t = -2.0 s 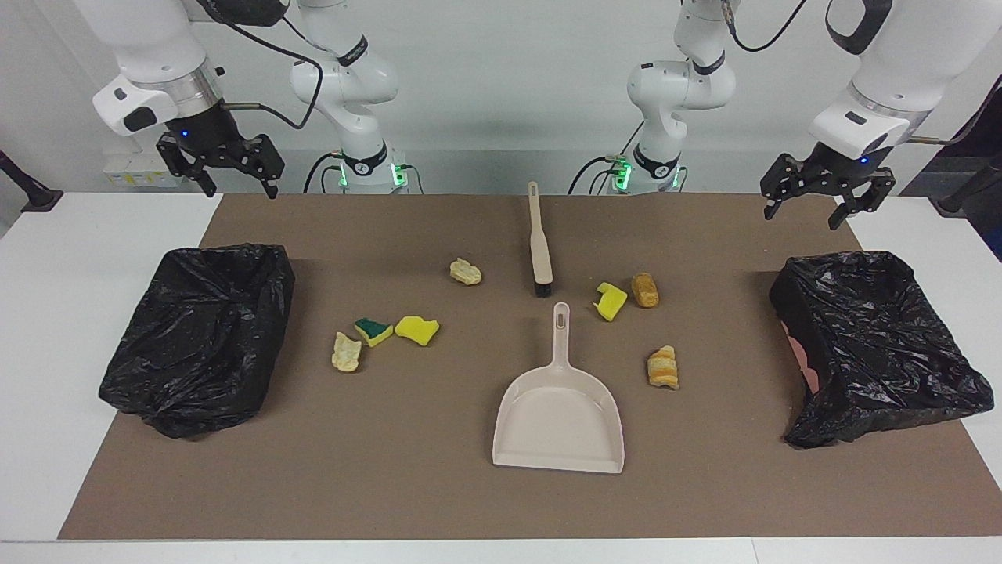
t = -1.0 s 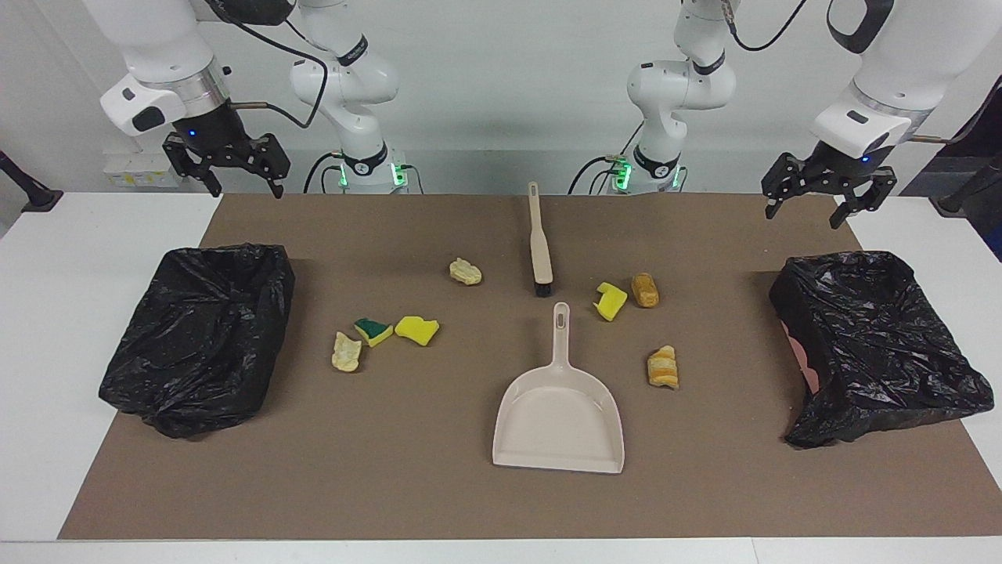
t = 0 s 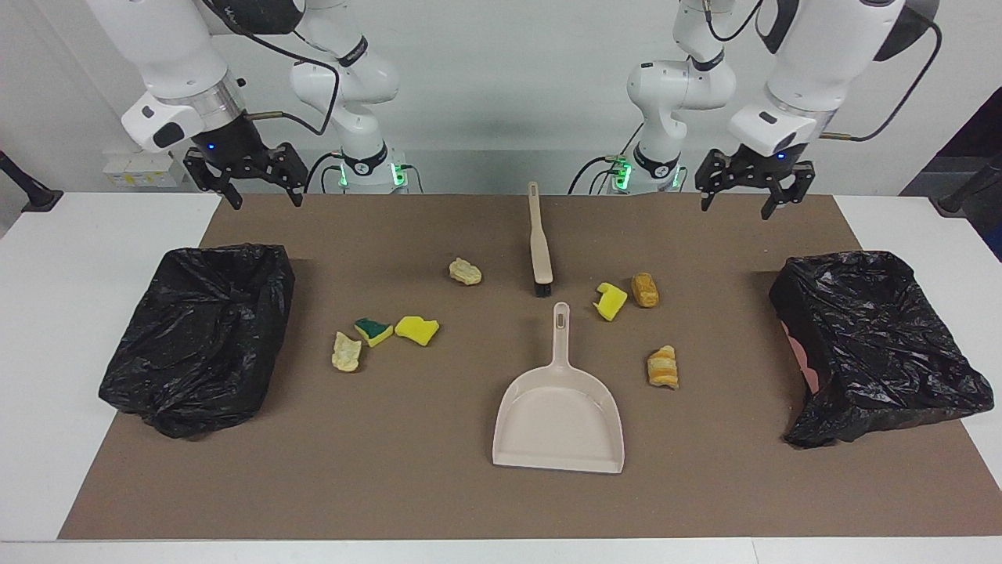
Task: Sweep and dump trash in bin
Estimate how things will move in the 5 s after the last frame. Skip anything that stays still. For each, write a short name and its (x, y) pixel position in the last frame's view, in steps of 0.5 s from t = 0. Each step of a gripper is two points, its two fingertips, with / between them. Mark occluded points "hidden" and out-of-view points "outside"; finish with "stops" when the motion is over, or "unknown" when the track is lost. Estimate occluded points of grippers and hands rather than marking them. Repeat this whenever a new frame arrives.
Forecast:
beige dustpan: (559, 407) (559, 407) (559, 407) (559, 407) (559, 407) (559, 407) (559, 406) (535, 410) (529, 395) (522, 362) (509, 327)
beige hand brush: (539, 243) (539, 243) (539, 243) (539, 243) hidden hidden hidden (599, 253) (671, 289) (717, 326) (723, 341)
robot's left gripper: (709, 207)/(764, 214) (616, 197)/(665, 202) (567, 191)/(611, 195) (510, 199)/(549, 203) (507, 209)/(543, 212) (520, 212)/(545, 213) (536, 212)/(546, 212) (602, 207)/(614, 209) (671, 245)/(684, 247) (722, 285)/(735, 288) (730, 301)/(743, 304)
robot's right gripper: (241, 203)/(296, 201) (293, 239)/(347, 235) (380, 286)/(430, 285) (465, 310)/(512, 310) (515, 329)/(561, 333) (530, 342)/(569, 346) (538, 344)/(565, 346) (527, 353)/(542, 354) (514, 334)/(530, 333) (477, 301)/(492, 294) (456, 302)/(465, 290)

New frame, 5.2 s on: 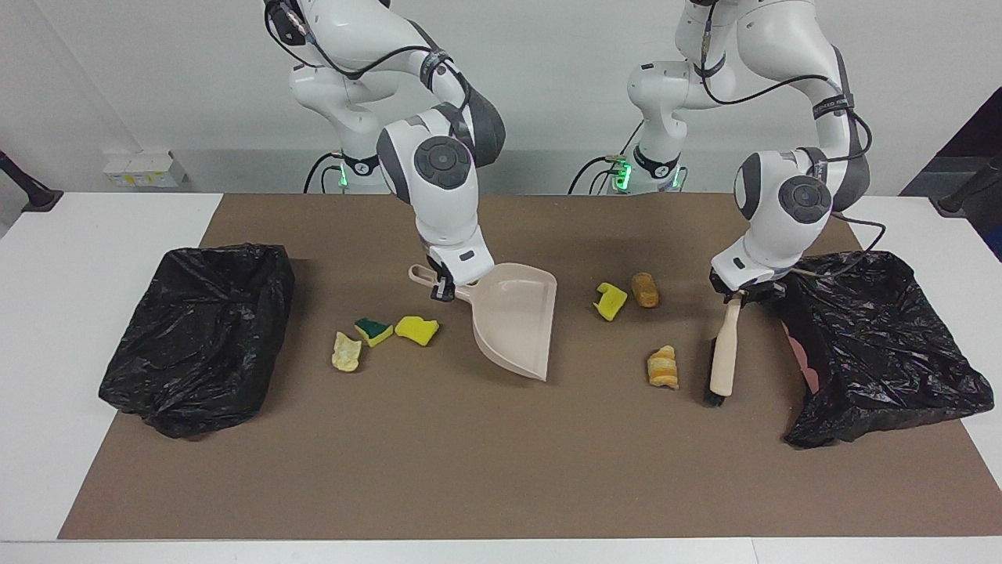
beige hand brush: (725, 346) (709, 344) (682, 334) (642, 318) (604, 297) (603, 281) (647, 272) (676, 267) (649, 275) (602, 274) (568, 267)
striped croissant piece: (662, 368) (662, 368) (643, 359) (598, 338) (539, 312) (503, 296) (506, 297) stops
golden brown bread piece: (645, 290) (645, 290) (645, 290) (645, 290) (645, 290) (645, 290) (645, 290) (645, 290) (631, 291) (586, 294) (558, 301)
yellow sponge piece: (611, 301) (611, 301) (611, 301) (597, 296) (564, 283) (545, 276) (548, 276) (551, 276) (556, 276) (553, 275) (538, 276)
robot's left gripper: (728, 301)/(741, 304) (715, 297)/(728, 301) (698, 291)/(710, 295) (636, 270)/(647, 275) (571, 247)/(581, 252) (615, 229)/(627, 233) (651, 221)/(662, 219) (650, 228)/(660, 224) (612, 241)/(622, 238) (578, 238)/(589, 236) (547, 227)/(557, 226)

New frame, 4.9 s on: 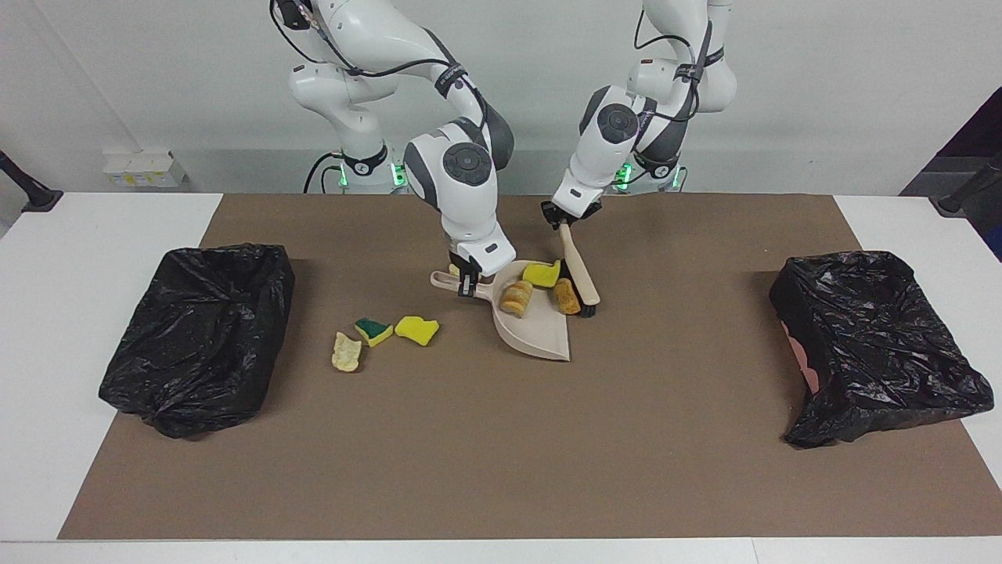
beige dustpan: (520, 306) (517, 309) (508, 320) (481, 321) (423, 313) (350, 307) (248, 294) (150, 288) (132, 287) (124, 281) (132, 275)
beige hand brush: (576, 266) (568, 280) (583, 287) (592, 277) (580, 259) (557, 240) (536, 240) (534, 235) stops
striped croissant piece: (515, 298) (509, 302) (499, 311) (472, 310) (414, 301) (341, 292) (242, 279) (148, 274) (156, 285) (186, 298) (211, 302)
golden brown bread piece: (567, 296) (542, 313) (529, 326) (502, 327) (443, 321) (366, 318) (263, 306) (170, 303) (196, 335) (193, 343) (194, 343)
yellow sponge piece: (542, 274) (533, 283) (526, 294) (502, 294) (449, 287) (380, 282) (283, 272) (194, 270) (200, 283) (225, 286) (240, 291)
robot's left gripper: (556, 229)/(566, 228) (535, 240)/(546, 239) (557, 243)/(567, 242) (581, 234)/(592, 233) (560, 211)/(571, 210) (535, 204)/(546, 204) (535, 206)/(546, 207) (531, 202)/(541, 203) (528, 203)/(543, 203) (518, 202)/(546, 203) (552, 225)/(592, 226)
robot's right gripper: (470, 297)/(472, 284) (469, 297)/(471, 285) (457, 305)/(460, 292) (430, 304)/(435, 290) (345, 292)/(351, 277) (228, 273)/(239, 259) (127, 248)/(140, 235) (66, 238)/(83, 226) (61, 228)/(80, 217) (40, 221)/(60, 210) (41, 209)/(61, 198)

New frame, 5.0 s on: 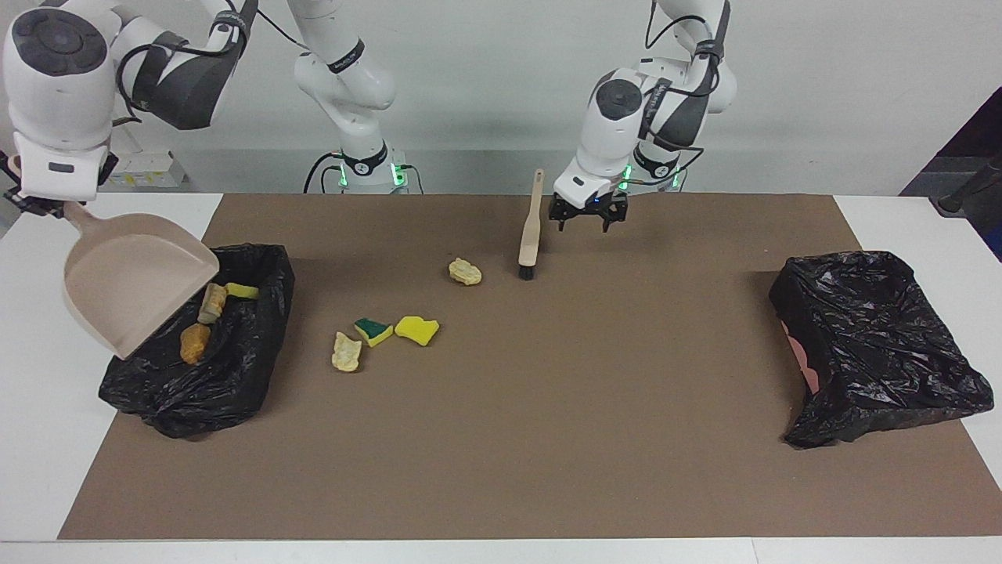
beige dustpan: (133, 274) (202, 294) (254, 316) (362, 349) (435, 360) (507, 388) stops
robot's left gripper: (560, 228)/(600, 229) (654, 246)/(703, 248) (730, 208)/(787, 212) (768, 201)/(827, 207) (769, 200)/(827, 206) (771, 200)/(829, 206) (771, 200)/(829, 206) (771, 200)/(829, 206) (769, 200)/(827, 206) (721, 219)/(779, 228) (603, 270)/(655, 277)
robot's right gripper: (48, 211)/(68, 200) (145, 230)/(165, 222) (227, 243)/(246, 239) (345, 275)/(362, 274) (457, 298)/(474, 298) (513, 331)/(528, 333) (506, 319)/(549, 324) (518, 267)/(561, 270) (522, 209)/(561, 213) (519, 198)/(554, 203) (530, 202)/(542, 203)

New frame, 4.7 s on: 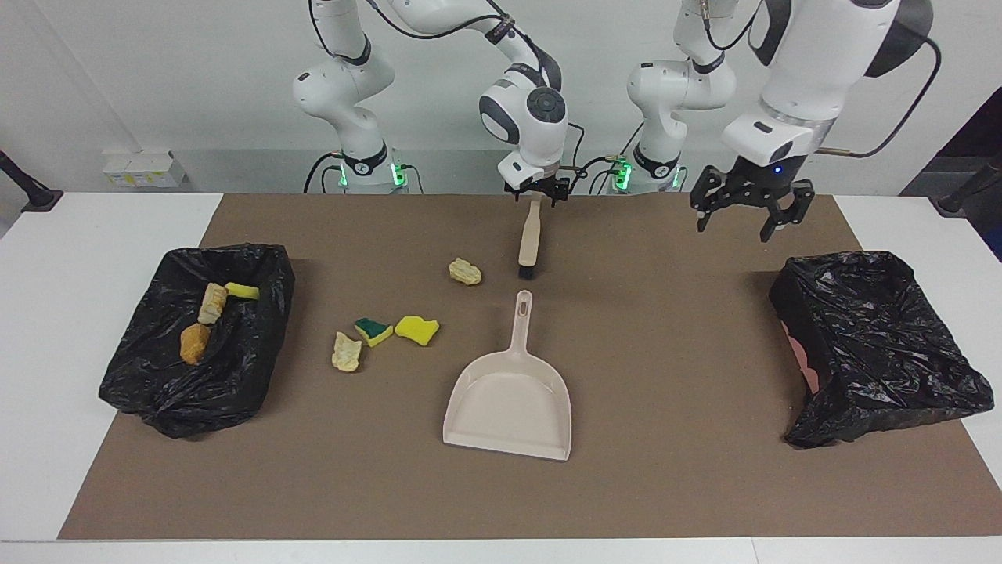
beige dustpan: (509, 393) (509, 393) (509, 393) (509, 393) (509, 393) (518, 381) (527, 368) (537, 355) (536, 331) (539, 318) (540, 317)
beige hand brush: (531, 229) (528, 229) (503, 225) (421, 241) (377, 275) (351, 298) (330, 318) (356, 316) (380, 309) (398, 313) (455, 305)
yellow sponge piece: (416, 329) (416, 329) (416, 329) (416, 329) (416, 329) (416, 329) (416, 329) (418, 329) (436, 329) (447, 328) (508, 316)
green and yellow sponge piece: (373, 331) (373, 331) (373, 331) (373, 331) (373, 331) (373, 331) (373, 330) (383, 327) (408, 317) (422, 309) (475, 297)
pale bread chunk: (346, 352) (346, 352) (346, 352) (346, 352) (346, 352) (347, 352) (350, 352) (377, 349) (402, 341) (420, 334) (482, 324)
robot's left gripper: (683, 238)/(740, 246) (575, 286)/(624, 292) (515, 309)/(560, 315) (504, 320)/(544, 325) (516, 325)/(531, 327) (547, 306)/(561, 311) (593, 308)/(603, 319) (601, 301)/(606, 313) (602, 295)/(606, 307) stops
robot's right gripper: (520, 200)/(551, 204) (529, 200)/(539, 202) (497, 188)/(506, 191) (429, 203)/(439, 207) (363, 248)/(374, 249) (322, 274)/(335, 274) (333, 279)/(345, 277) (368, 270)/(379, 269) (355, 270)/(367, 270) (396, 275)/(407, 274) (470, 268)/(481, 265)

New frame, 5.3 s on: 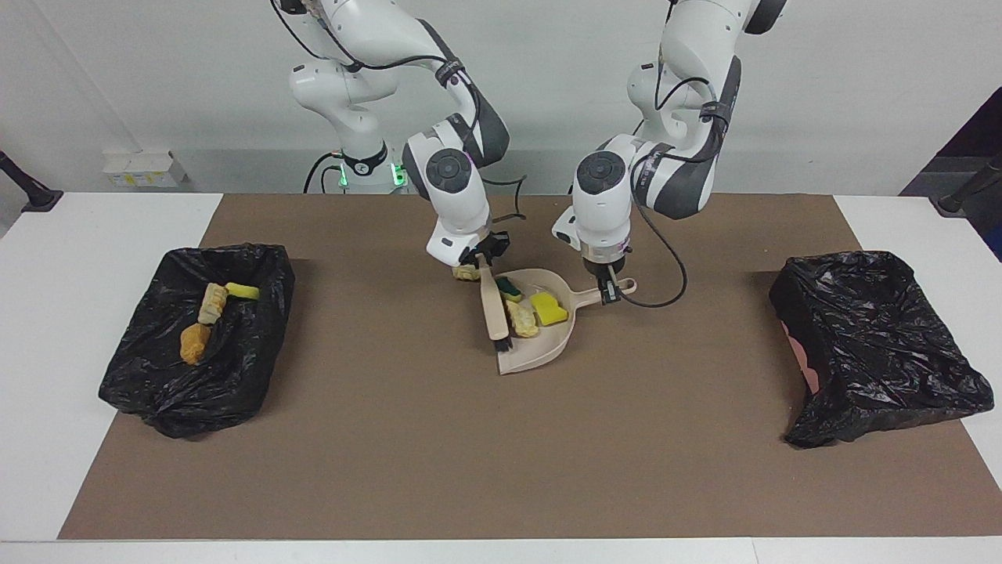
beige dustpan: (540, 316) (549, 309) (557, 302) (556, 291) (556, 291) (556, 291) (565, 293) (580, 297) (650, 294) (742, 294) (849, 290)
beige hand brush: (492, 299) (466, 285) (440, 271) (446, 268) (477, 277) (506, 286) (503, 279) (501, 265) (502, 249) (509, 251) (512, 253)
yellow sponge piece: (548, 309) (558, 302) (568, 296) (567, 287) (567, 287) (568, 287) (580, 282) (593, 284) (663, 278) (751, 275) (848, 266)
green and yellow sponge piece: (509, 290) (484, 284) (459, 277) (462, 281) (492, 290) (520, 296) (530, 302) (544, 308) (615, 305) (722, 309) (837, 304)
pale bread chunk: (521, 318) (528, 312) (535, 306) (535, 296) (538, 296) (543, 296) (566, 290) (579, 293) (647, 289) (738, 287) (843, 279)
small oval bread piece: (465, 271) (467, 272) (468, 273) (479, 268) (498, 265) (515, 262) (518, 266) (520, 268) (520, 269) (529, 271) (532, 272)
robot's left gripper: (612, 293)/(616, 305) (625, 295)/(625, 308) (623, 286)/(623, 298) (623, 284)/(623, 296) (623, 283)/(623, 296) (624, 284)/(624, 296) (634, 286)/(634, 299) (660, 289)/(662, 302) (727, 282)/(730, 296) (819, 267)/(828, 279) (917, 245)/(932, 255)
robot's right gripper: (490, 264)/(500, 261) (453, 239)/(464, 239) (434, 227)/(445, 228) (452, 231)/(462, 232) (483, 248)/(493, 250) (526, 244)/(537, 244) (506, 239)/(517, 240) (497, 219)/(508, 220) (501, 208)/(511, 209) (514, 219)/(523, 220) (516, 220)/(526, 222)

